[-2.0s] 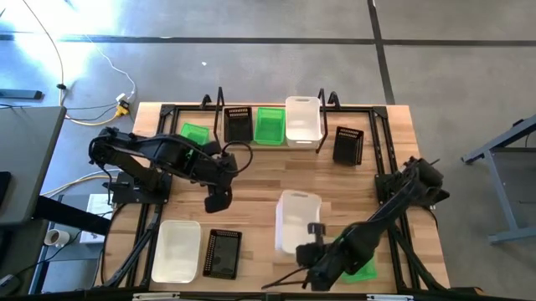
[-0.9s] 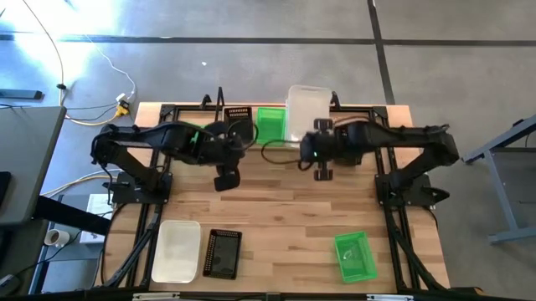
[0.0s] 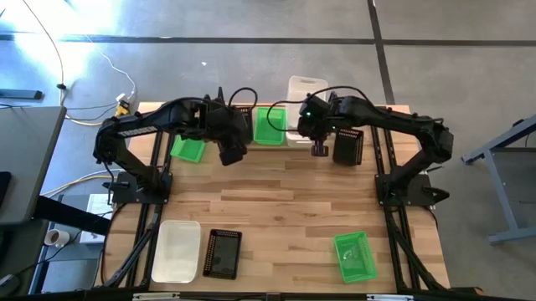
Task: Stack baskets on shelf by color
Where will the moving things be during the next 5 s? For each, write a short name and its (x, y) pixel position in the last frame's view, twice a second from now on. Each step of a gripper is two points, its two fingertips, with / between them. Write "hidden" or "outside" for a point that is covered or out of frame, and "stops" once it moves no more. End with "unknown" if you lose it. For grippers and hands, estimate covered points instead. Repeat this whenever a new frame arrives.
white plastic basket: (307, 104) (306, 108) (305, 109) (304, 111) (304, 114) stops
robot's left gripper: (237, 129)/(239, 136) (239, 128)/(241, 135) (240, 127)/(243, 134) (240, 127)/(243, 134) (240, 127)/(243, 134) (240, 127)/(243, 134) (236, 139)/(238, 146) (227, 163)/(228, 170) (217, 202)/(218, 209) (195, 237)/(196, 244) (181, 264)/(180, 273)
robot's right gripper: (308, 135)/(308, 135) (309, 137)/(309, 137) (310, 138)/(310, 138) (310, 138)/(310, 138) (310, 139)/(310, 134) (312, 136)/(312, 130) (311, 142)/(312, 137) (316, 149)/(318, 144) (314, 158)/(316, 153) (313, 169)/(314, 163) (312, 178)/(313, 172)

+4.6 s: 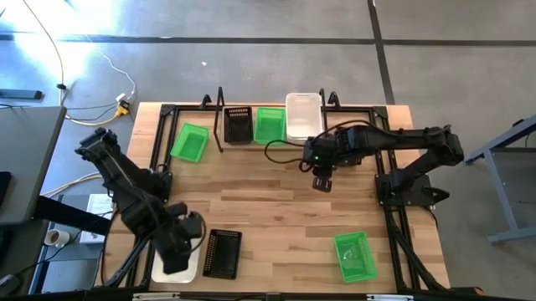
black perforated basket: (223, 253) (223, 253) (223, 253) (223, 253) (223, 252) (225, 246) (236, 215) (240, 160) (240, 126) stops
robot's left gripper: (190, 242)/(190, 250) (182, 268)/(181, 278) (208, 270)/(207, 283) (218, 275)/(216, 287) (221, 270)/(221, 281) (223, 269)/(223, 270) (235, 233)/(235, 233) (242, 177)/(242, 177) (240, 145)/(240, 145) (237, 136)/(237, 136) (235, 138)/(235, 138)
robot's right gripper: (313, 171)/(314, 165) (311, 178)/(312, 171) (311, 179)/(312, 172) (311, 179)/(312, 172) (311, 178)/(312, 172) (311, 178)/(312, 172) (312, 175)/(313, 169) (316, 159)/(318, 153) (321, 146)/(324, 141) (323, 140)/(326, 135) (323, 140)/(326, 135)

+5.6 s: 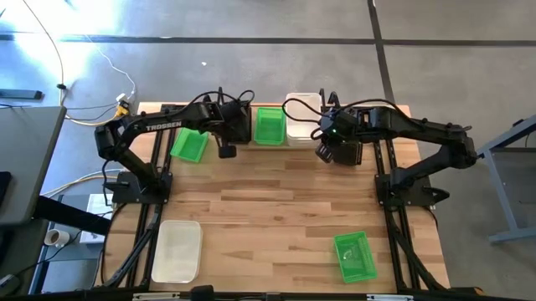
robot's left gripper: (236, 136)/(236, 136) (236, 133)/(236, 136) (237, 133)/(237, 142) (238, 125)/(239, 135) (238, 126)/(239, 135) (239, 124)/(240, 134) (245, 136)/(247, 145) (242, 161)/(244, 171) (233, 179)/(236, 189) (222, 193)/(226, 203) (219, 201)/(222, 212)
robot's right gripper: (321, 138)/(325, 133) (321, 138)/(325, 133) (322, 142)/(326, 137) (322, 147)/(325, 142) (322, 146)/(326, 141) (322, 146)/(326, 141) (324, 172)/(327, 167) (335, 203)/(336, 197) (350, 235)/(350, 228) (362, 256)/(361, 249) (360, 277)/(358, 267)

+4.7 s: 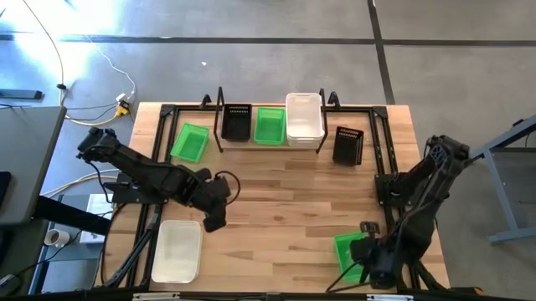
green perforated basket: (355, 257) (355, 257) (354, 255) (353, 254) (334, 240) (303, 219) (294, 177) (284, 134) (275, 103) (271, 116) (271, 121)
robot's left gripper: (220, 198)/(224, 209) (218, 201)/(222, 212) (218, 201)/(222, 212) (218, 201)/(222, 212) (219, 199)/(223, 210) (217, 188)/(220, 199) (216, 172)/(219, 183) (216, 152)/(220, 162) (214, 145)/(219, 154) stops
robot's right gripper: (361, 265)/(360, 258) (360, 282)/(358, 271) (361, 286)/(359, 276) (359, 278)/(359, 277) (339, 267)/(339, 267) (304, 239)/(304, 239) (279, 195)/(279, 195) (273, 142)/(273, 142) (275, 124)/(275, 124) (270, 136)/(270, 136) (271, 140)/(271, 140)

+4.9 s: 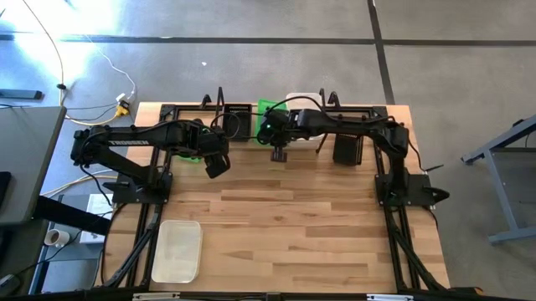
robot's left gripper: (214, 144)/(219, 153) (213, 144)/(219, 154) (213, 144)/(219, 154) (214, 149)/(219, 158) (208, 168)/(211, 178) (192, 202)/(192, 214) (173, 233)/(170, 246) (162, 238)/(168, 247) (155, 232)/(165, 237) stops
robot's right gripper: (270, 139)/(270, 139) (272, 140)/(272, 140) (271, 139)/(271, 138) (270, 137)/(271, 130) (271, 137)/(273, 131) (265, 150)/(268, 144) (263, 164)/(266, 157) (263, 175)/(265, 169) (263, 177)/(265, 170) (263, 182)/(265, 175) (263, 182)/(265, 175)

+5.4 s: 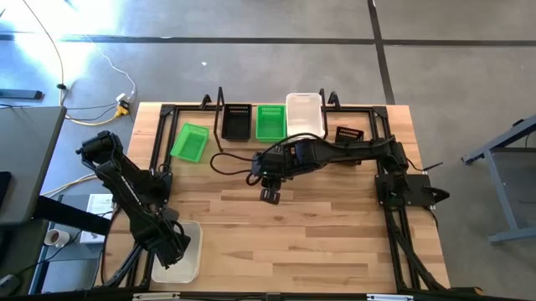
white plastic basket: (177, 252) (180, 260) (201, 255) (226, 238) (240, 221) (241, 216) (244, 213) (250, 210) (253, 202) (255, 200) (265, 199)
robot's left gripper: (158, 236)/(168, 241) (168, 243)/(168, 244) (191, 243)/(191, 243) (217, 225)/(217, 225) (228, 209)/(228, 209) (228, 207)/(228, 207) (230, 205)/(230, 205) (235, 203)/(235, 203) (238, 200)/(238, 200) (237, 198)/(241, 198) (241, 195)/(246, 197)
robot's right gripper: (263, 181)/(265, 175) (263, 183)/(265, 176) (263, 206)/(263, 199) (256, 243)/(253, 235) (242, 250)/(240, 242) (241, 254)/(239, 246) (245, 244)/(243, 237) (257, 242)/(256, 235) (262, 232)/(262, 230) (264, 229)/(264, 229) (269, 227)/(269, 227)

